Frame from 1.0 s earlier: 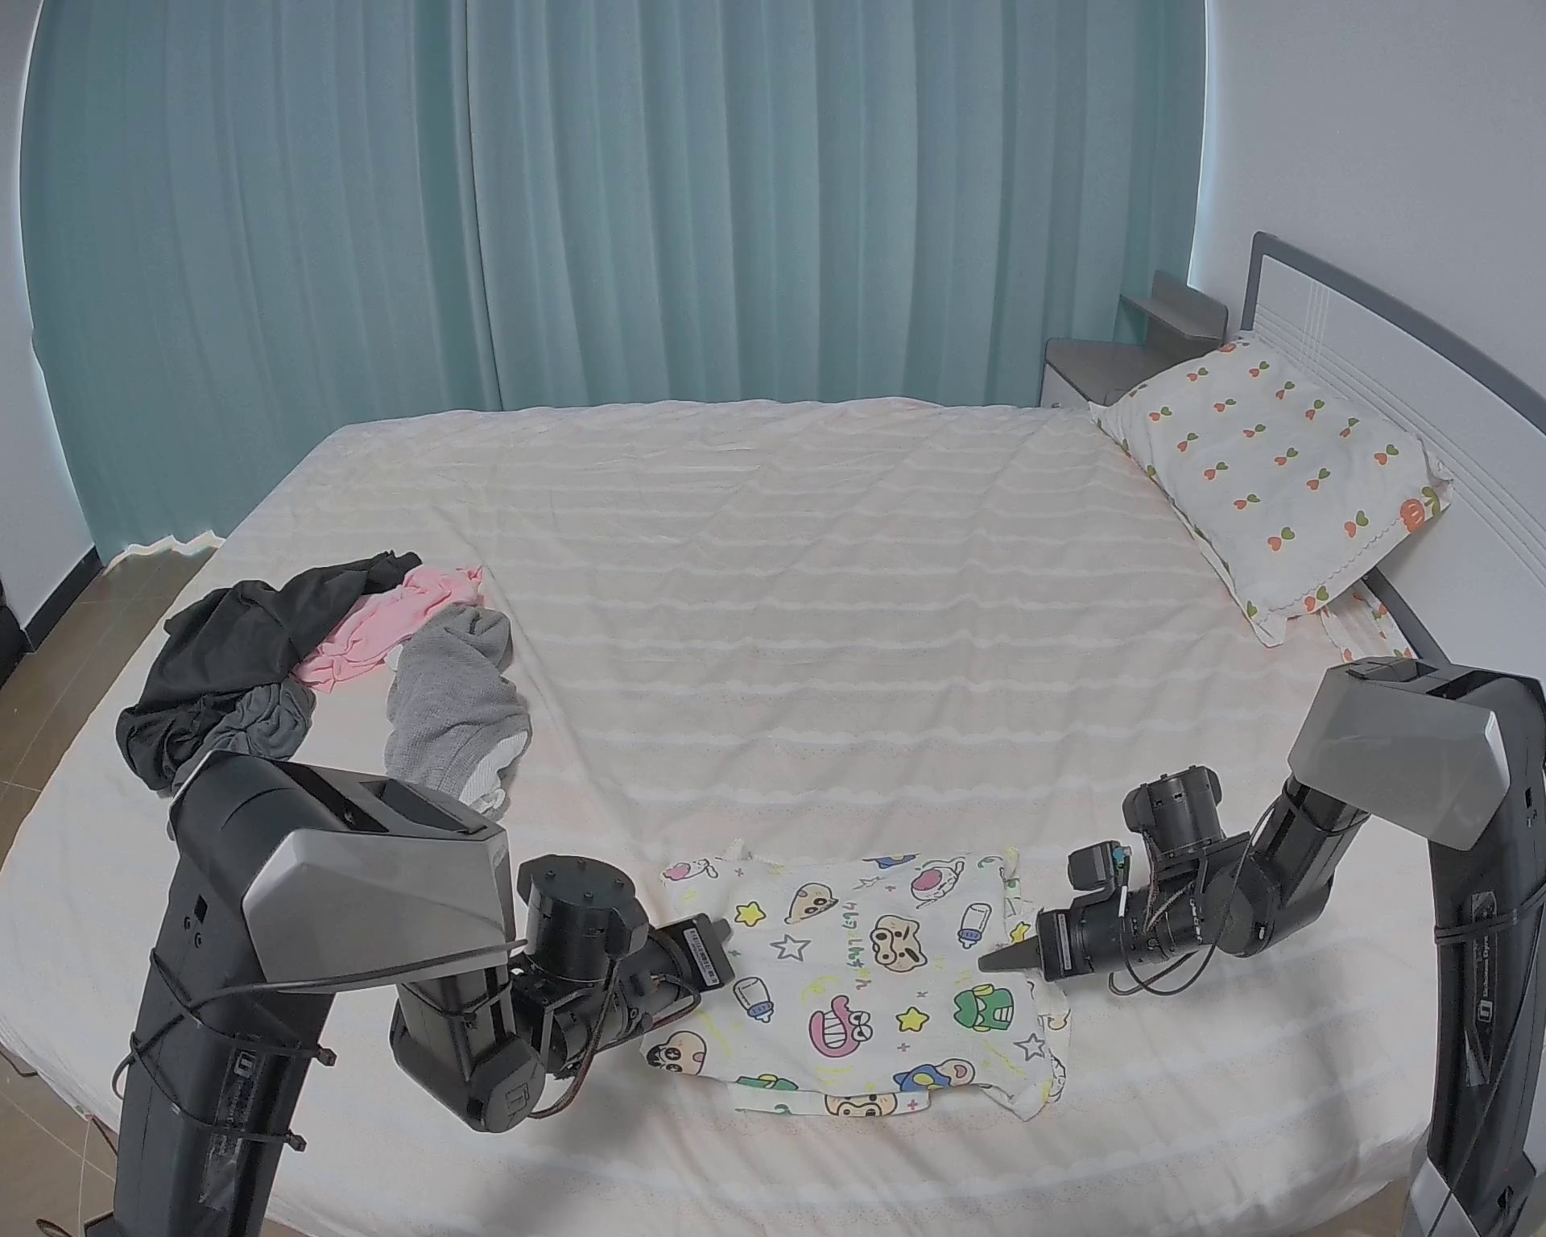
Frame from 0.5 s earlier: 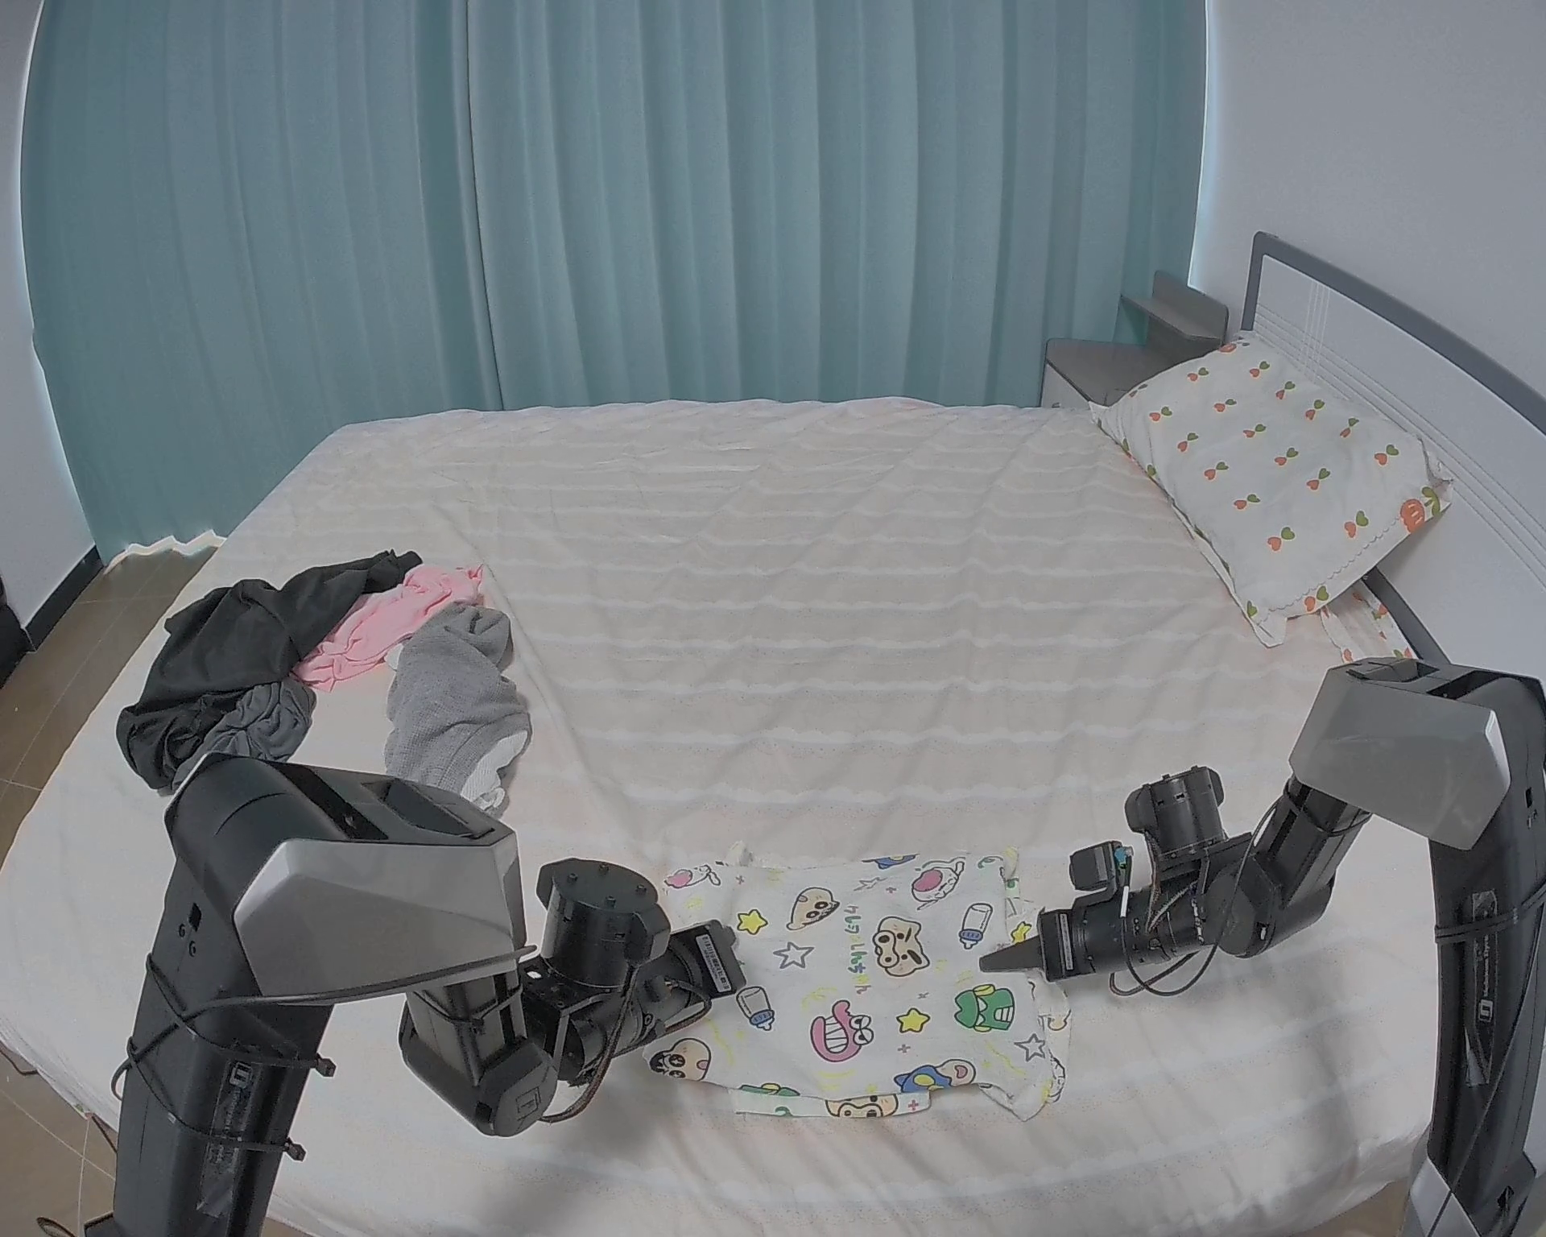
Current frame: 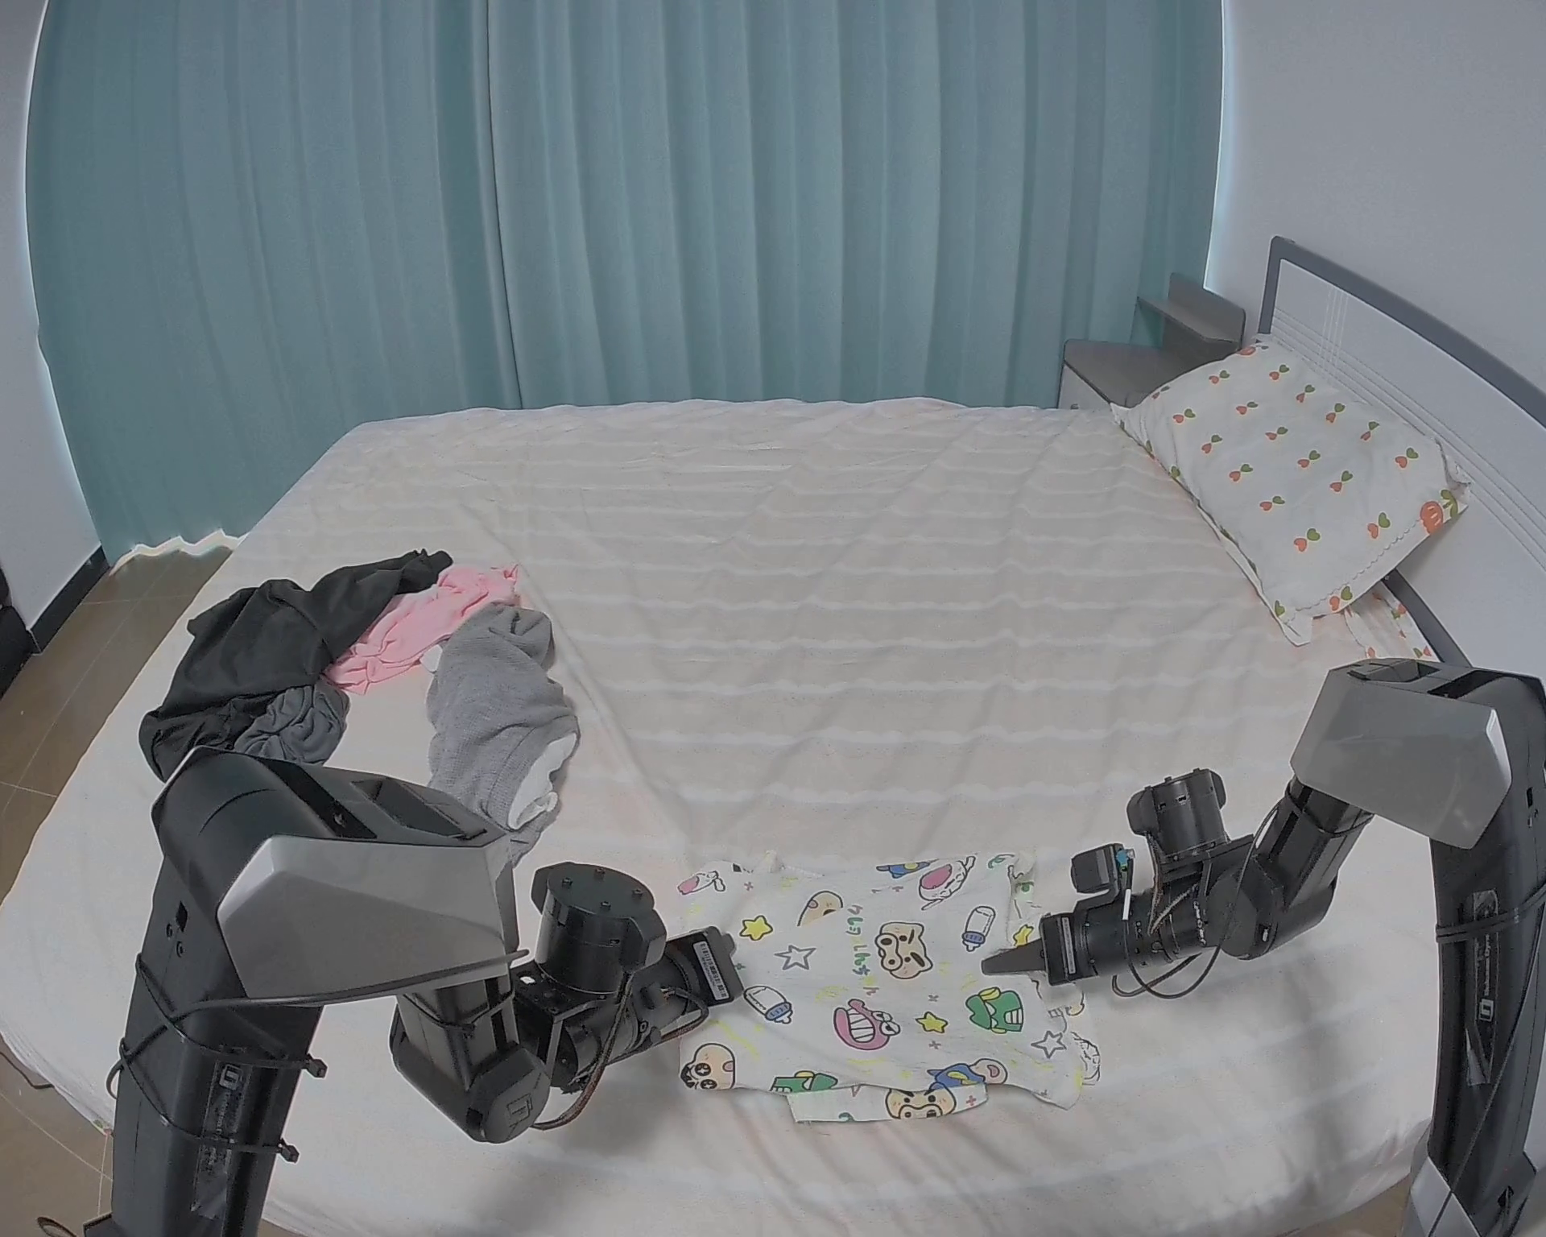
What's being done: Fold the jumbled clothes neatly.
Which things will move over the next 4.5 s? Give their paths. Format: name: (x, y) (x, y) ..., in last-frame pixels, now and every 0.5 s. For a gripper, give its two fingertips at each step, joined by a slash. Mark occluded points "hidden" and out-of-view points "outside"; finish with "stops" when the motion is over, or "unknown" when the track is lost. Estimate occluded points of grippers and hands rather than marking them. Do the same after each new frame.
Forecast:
robot's left gripper: (712, 941)/(719, 939) (707, 939)/(715, 937) (708, 939)/(716, 937) (709, 944)/(717, 942) (696, 952)/(718, 946) (657, 951)/(754, 923) (540, 914)/(638, 890) (356, 745)/(449, 702) (175, 687)/(267, 643) (68, 883)/(159, 883)
robot's right gripper: (985, 963)/(989, 962) (984, 956)/(987, 955) (984, 959)/(987, 958) (984, 960)/(988, 959) (976, 964)/(995, 960) (966, 958)/(1027, 941) (1020, 861)/(1098, 848) (1192, 730)/(1266, 727) (1388, 762)/(1458, 746) (1470, 946)/(1540, 898)

